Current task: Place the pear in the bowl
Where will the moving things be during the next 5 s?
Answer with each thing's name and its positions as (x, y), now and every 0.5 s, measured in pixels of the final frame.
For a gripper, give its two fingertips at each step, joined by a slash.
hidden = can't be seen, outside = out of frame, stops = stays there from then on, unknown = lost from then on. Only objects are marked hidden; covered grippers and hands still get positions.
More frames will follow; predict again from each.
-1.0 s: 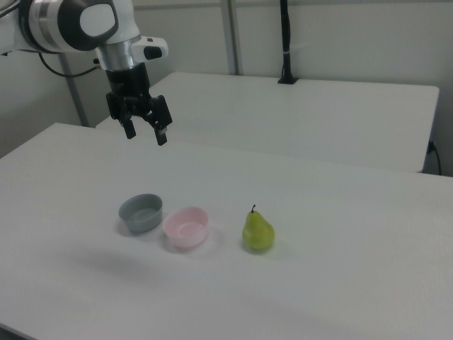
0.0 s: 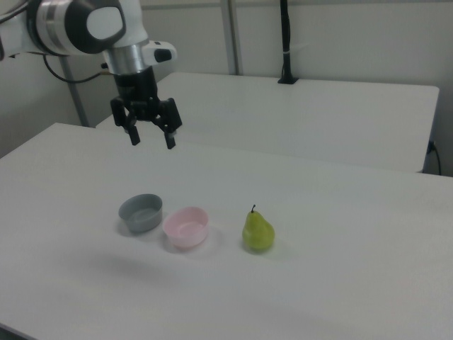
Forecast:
green pear: (258, 232) (258, 232) (258, 232) (258, 232) (258, 231) (259, 227) (259, 222) (255, 197) (238, 186) (216, 189) (193, 193)
gripper: (170, 147)/(138, 144) (218, 164)/(185, 161) (258, 195)/(225, 190) (276, 224)/(244, 220) (277, 233)/(245, 228) (273, 237)/(246, 233) (273, 234)/(246, 230) (270, 202)/(242, 199) (253, 183)/(225, 181) (210, 173)/(183, 171) (193, 188)/(167, 186)

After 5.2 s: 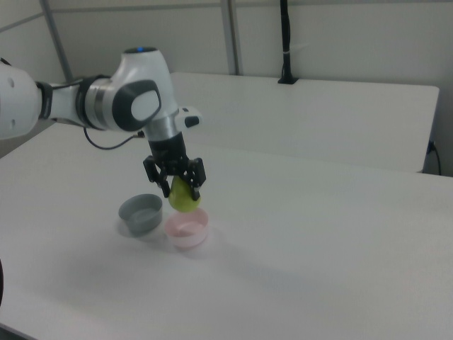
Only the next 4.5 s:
green pear: (183, 194) (182, 203) (181, 212) (181, 216) (182, 218) stops
gripper: (196, 200)/(170, 197) (197, 210)/(172, 208) (193, 218)/(168, 215) (193, 221)/(169, 218) (193, 220)/(169, 217) (197, 216)/(168, 213) (196, 200)/(168, 196) (163, 163)/(134, 161) (138, 139)/(108, 137) (139, 137)/(109, 135)

